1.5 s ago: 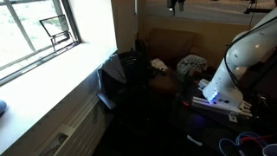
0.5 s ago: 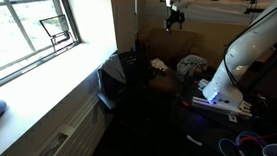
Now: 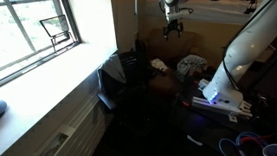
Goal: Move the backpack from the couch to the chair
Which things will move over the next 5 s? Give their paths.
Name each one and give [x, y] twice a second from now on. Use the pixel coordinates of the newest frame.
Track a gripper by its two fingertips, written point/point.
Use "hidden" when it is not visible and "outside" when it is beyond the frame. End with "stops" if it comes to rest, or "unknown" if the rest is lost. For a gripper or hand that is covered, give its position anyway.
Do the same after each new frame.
gripper: [178, 37]/[168, 40] [178, 40]/[167, 41] [172, 39]/[162, 37] [161, 31]/[154, 26] [160, 32]/[153, 28] [154, 36]/[147, 33] [148, 39]/[140, 37] [147, 40]/[139, 38] [142, 43]/[135, 41] [141, 43]/[134, 40] [143, 47]/[135, 46]

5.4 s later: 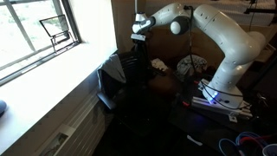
black and grey backpack: [142, 61] [142, 60] [145, 48] [146, 35] [141, 24] [145, 25] [147, 29] [144, 53] [144, 65] [140, 71] [133, 72]
grey cloth: [112, 70] [112, 70] [112, 70] [112, 70] [112, 70] [112, 70] [112, 70] [112, 70] [112, 70] [111, 70] [107, 73]
gripper: [142, 47]/[136, 46] [142, 47]/[140, 47] [147, 37]/[146, 36] [147, 18]/[145, 17] [146, 4]/[144, 3] outside outside [141, 29]/[139, 29] [138, 46]/[136, 46] [131, 52]/[129, 52] [125, 51]/[123, 51]

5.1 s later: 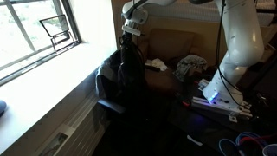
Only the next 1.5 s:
gripper: [125, 51]/[122, 50] [126, 52]/[120, 50] [126, 48]/[117, 45] [135, 44]/[125, 44]

